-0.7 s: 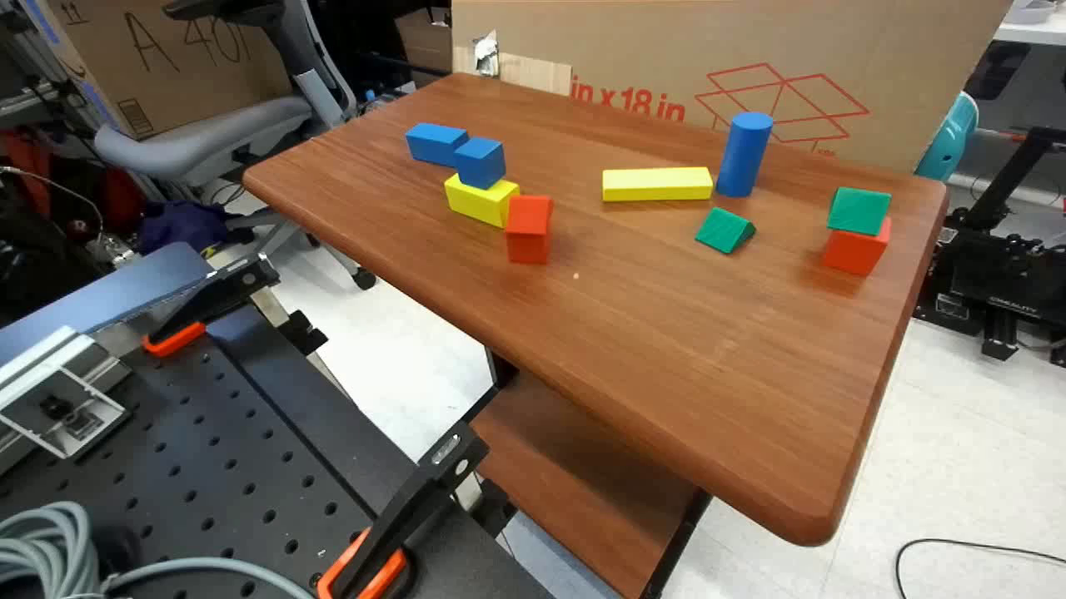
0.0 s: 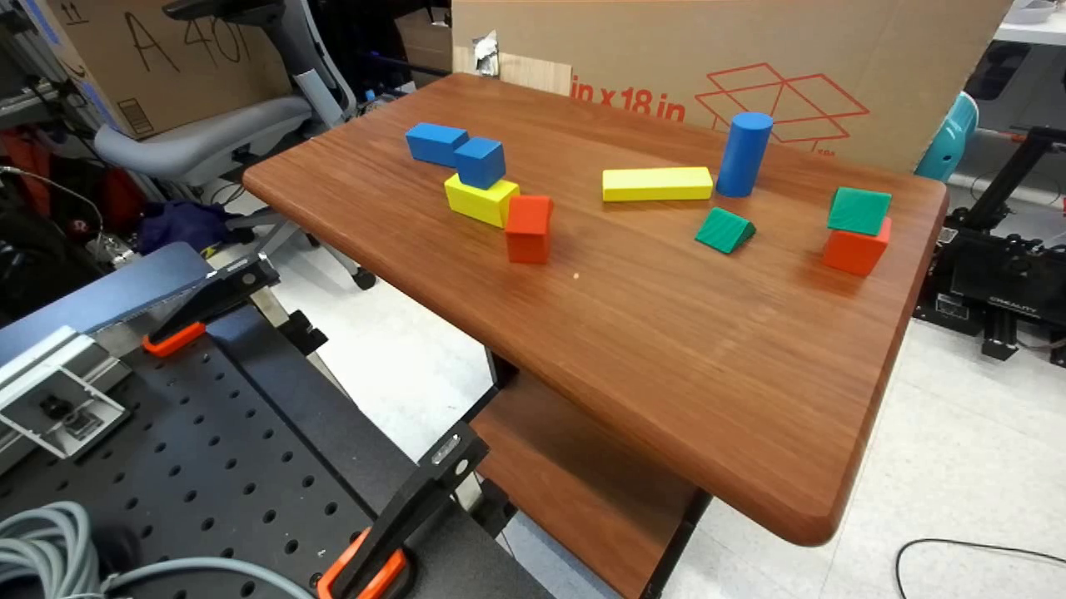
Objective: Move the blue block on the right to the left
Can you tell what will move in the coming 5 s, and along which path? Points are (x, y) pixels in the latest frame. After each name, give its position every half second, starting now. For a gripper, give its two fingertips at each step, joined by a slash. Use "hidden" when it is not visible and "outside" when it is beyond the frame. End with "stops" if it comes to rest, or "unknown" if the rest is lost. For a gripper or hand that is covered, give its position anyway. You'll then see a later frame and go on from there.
blue cylinder block: (743, 155) (743, 155) (743, 155) (743, 155) (743, 155) (743, 155) (743, 155) (744, 155) (745, 155) (743, 150) (696, 81)
robot gripper: outside outside outside outside outside (718, 2)/(863, 25) (713, 41)/(849, 67) (711, 93)/(823, 118) (717, 121)/(795, 138) (720, 142)/(766, 151) (673, 74)/(719, 79)

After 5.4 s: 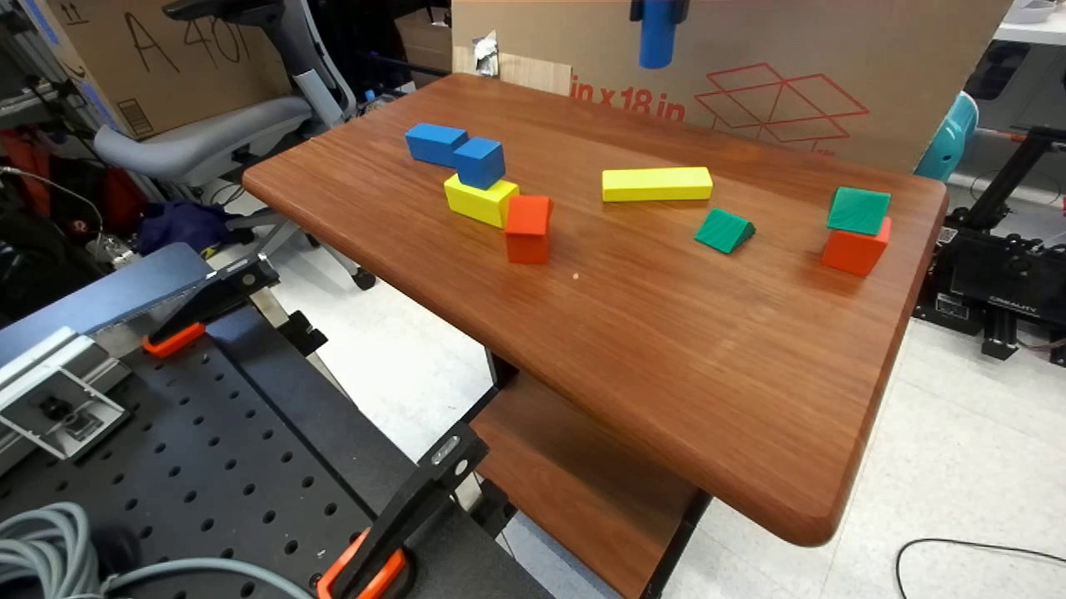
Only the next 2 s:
blue cylinder block: (658, 27) (594, 65) (577, 105) stops
robot gripper: (636, 20)/(681, 22) (575, 58)/(615, 60) (558, 96)/(595, 98) (558, 80)/(610, 80) (560, 15)/(658, 12)

